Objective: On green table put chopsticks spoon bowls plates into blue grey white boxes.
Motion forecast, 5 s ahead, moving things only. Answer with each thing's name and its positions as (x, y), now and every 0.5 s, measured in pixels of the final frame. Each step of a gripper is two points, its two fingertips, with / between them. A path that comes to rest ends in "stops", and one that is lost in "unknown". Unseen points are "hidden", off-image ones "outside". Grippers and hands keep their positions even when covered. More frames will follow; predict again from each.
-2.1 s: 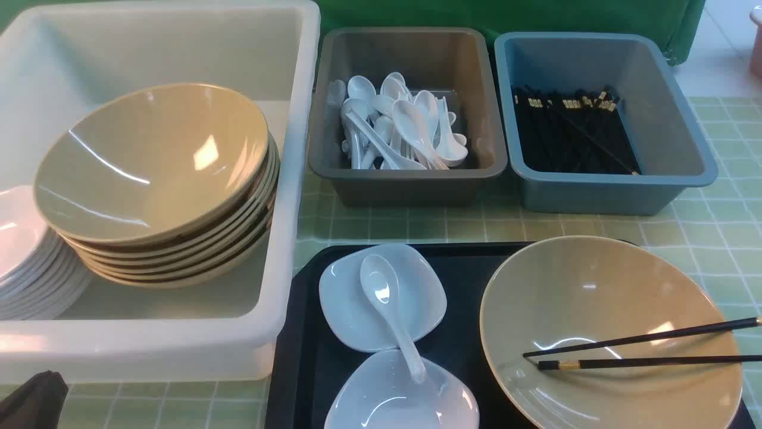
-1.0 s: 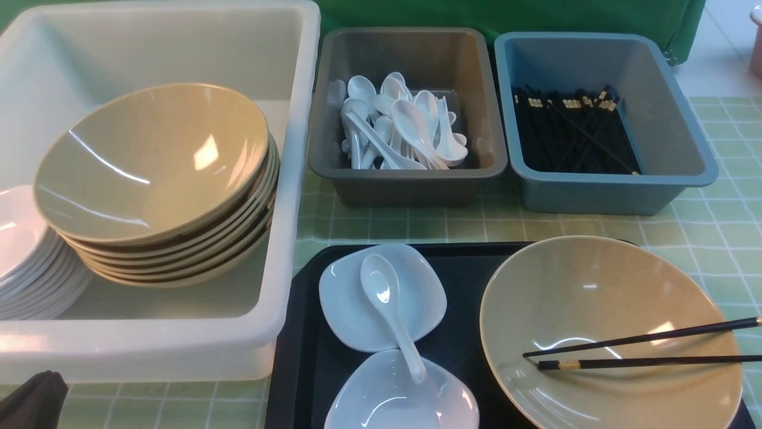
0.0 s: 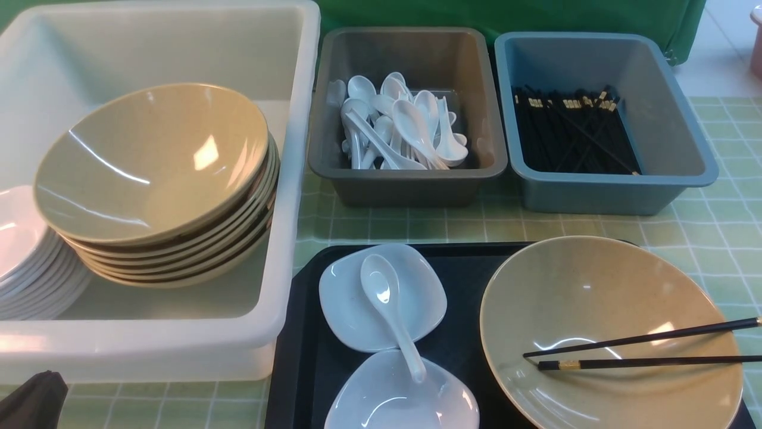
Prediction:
black chopstick with gold band: (644, 337) (644, 337) (644, 337) (644, 337) (644, 337) (644, 337) (645, 328) (651, 279) (656, 231) (639, 173) (626, 136)
black chopstick with gold band: (652, 361) (652, 361) (652, 361) (652, 361) (652, 361) (652, 361) (652, 350) (651, 292) (650, 234) (643, 184) (637, 150)
robot's left gripper: (59, 383)/(59, 383) outside outside outside (111, 227)/(111, 227) (268, 394)/(268, 394) (269, 398)/(269, 399) (270, 375)/(270, 375) (273, 338)/(273, 338) (274, 317)/(274, 317) (283, 313)/(283, 313)
robot's right gripper: outside outside outside outside (661, 262)/(684, 242) (641, 357)/(645, 283) (628, 363)/(629, 311) (629, 317)/(629, 311) (622, 221)/(624, 216) (633, 185)/(638, 182) (593, 99)/(597, 99)

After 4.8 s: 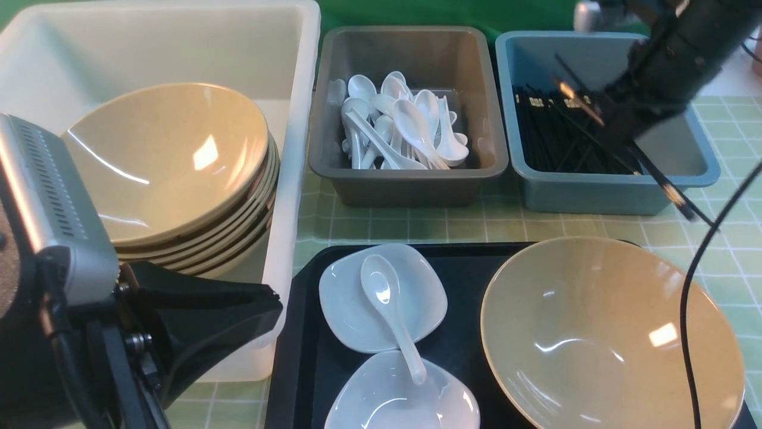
black chopstick with gold band: (637, 155) (637, 144) (637, 132) stops
white soup spoon: (391, 312) (391, 312) (391, 312) (391, 312) (391, 312) (391, 312) (391, 312) (394, 318) (404, 236) (423, 112) (431, 106)
robot's left gripper: (274, 313)/(274, 313) (314, 319)/(314, 319) (337, 319)/(337, 319) (269, 264)/(269, 264) (152, 265)/(152, 265) (138, 278)/(138, 278) (139, 283)/(139, 283) (143, 287)/(143, 287) (150, 281)/(150, 281) (209, 251)/(209, 251) (237, 247)/(237, 247)
robot's right gripper: (605, 126)/(610, 124) (599, 97)/(604, 98) (596, 78)/(632, 93) outside/(664, 10) (432, 239)/(471, 208) (362, 317)/(404, 293) (371, 313)/(390, 303) (377, 321)/(391, 314) (385, 244)/(399, 239) (411, 103)/(424, 103) (432, 80)/(449, 82)

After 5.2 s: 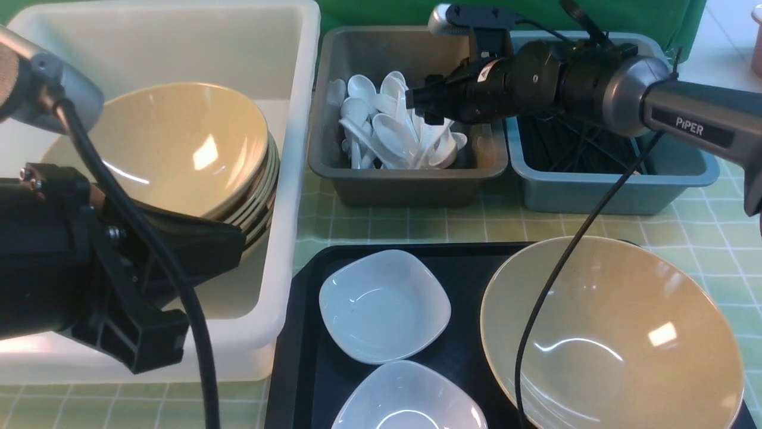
large tan bowl: (611, 338) (611, 338) (611, 338) (611, 338) (611, 338) (596, 317) (571, 282) (488, 192) (247, 79) (111, 90) (133, 135)
robot's left gripper: (237, 247)/(237, 248) (231, 225)/(231, 225) (298, 216)/(298, 216) (439, 239)/(450, 243) (499, 251)/(545, 277) (519, 301)/(540, 315) (533, 273)/(534, 274) (449, 134)/(450, 134) (132, 60)/(134, 60) (71, 158)/(72, 157) (85, 204)/(113, 183)
robot's right gripper: (424, 91)/(455, 93) (481, 99)/(518, 83) (651, 105)/(659, 99) outside outside (760, 268)/(761, 264) (728, 235)/(729, 230) (702, 275)/(703, 268) (697, 190)/(700, 182) (697, 184)/(700, 174) (696, 197)/(700, 185)

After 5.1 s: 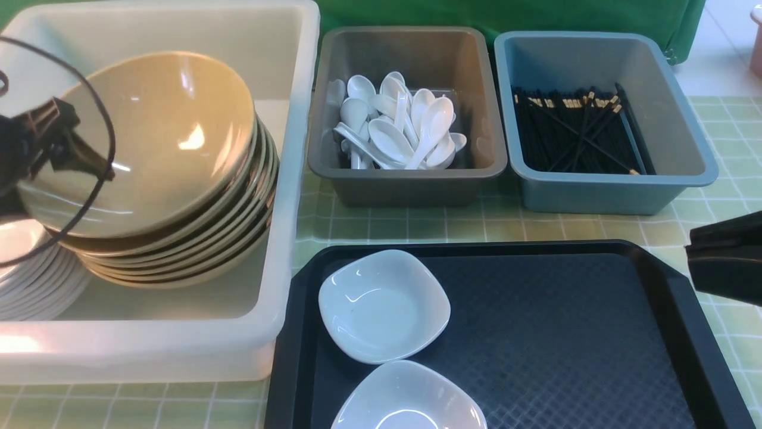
small white squarish dish: (410, 417) (410, 417) (410, 417) (410, 417) (410, 417) (410, 417) (416, 416) (451, 414) (437, 286) (327, 115) (36, 105)
robot's left gripper: (76, 201)/(117, 174) outside/(26, 100) (325, 206)/(368, 224) (452, 284)/(486, 310) (458, 351)/(445, 394) (454, 375)/(436, 417) (448, 406)/outside (433, 426)/outside (484, 280)/(484, 281) (277, 75)/(278, 75) outside
robot's right gripper: (696, 202)/(699, 190) (695, 213)/(699, 199) (693, 234)/(697, 217) (695, 270)/(698, 251) (696, 277)/(699, 254) (696, 279)/(699, 253) (695, 280)/(699, 252) (696, 285)/(700, 256) (696, 289)/(700, 258) (690, 247)/(696, 216) (689, 232)/(696, 199)

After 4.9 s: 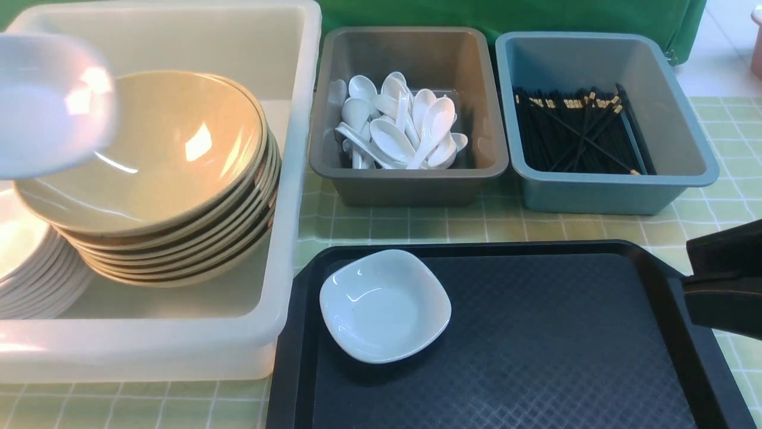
small white squarish dish: (385, 306) (385, 306) (385, 306) (385, 306) (385, 306) (385, 306) (384, 307) (383, 309) (380, 307) (405, 312) (401, 266)
small white squarish dish: (36, 105) hidden (3, 222) (4, 221) (4, 226) (4, 226) hidden hidden hidden hidden (4, 226)
robot's left gripper: outside outside outside outside outside (161, 180)/(218, 199) (384, 333)/(417, 378) (407, 331)/(441, 370) (412, 348)/(423, 362) (441, 332)/(442, 333) (434, 283)/(435, 285)
robot's right gripper: (689, 232)/(696, 199) (689, 228)/(697, 194) (688, 227)/(697, 191) stops

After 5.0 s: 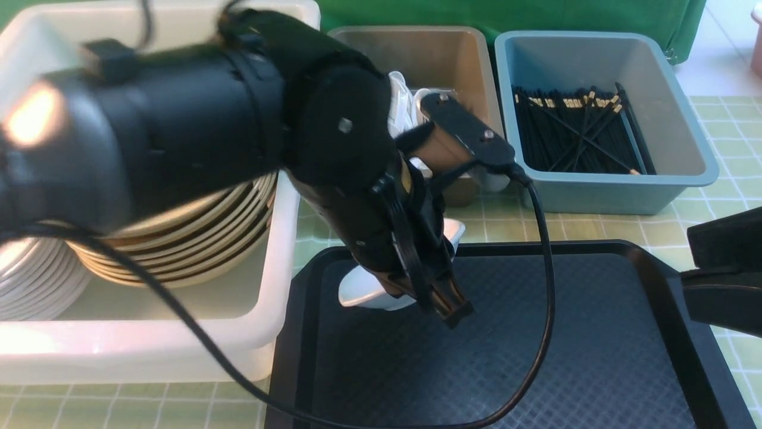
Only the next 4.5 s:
small white squarish dish: (401, 266) (376, 110) hidden hidden (2, 229) (2, 229) (2, 226) hidden (2, 224) (2, 224)
robot's left gripper: (434, 283)/(435, 285) (384, 143)/(386, 145) (104, 28)/(106, 30) outside outside outside outside/(49, 224) (67, 158)/(123, 181) (203, 382)/(203, 382) (213, 398)/(213, 399)
robot's right gripper: (688, 226)/(698, 188) (688, 226)/(698, 188) (688, 227)/(698, 188) (687, 230)/(696, 192) (687, 244)/(695, 206) (687, 246)/(695, 207) (686, 226)/(696, 189) (697, 172)/(719, 149) outside outside

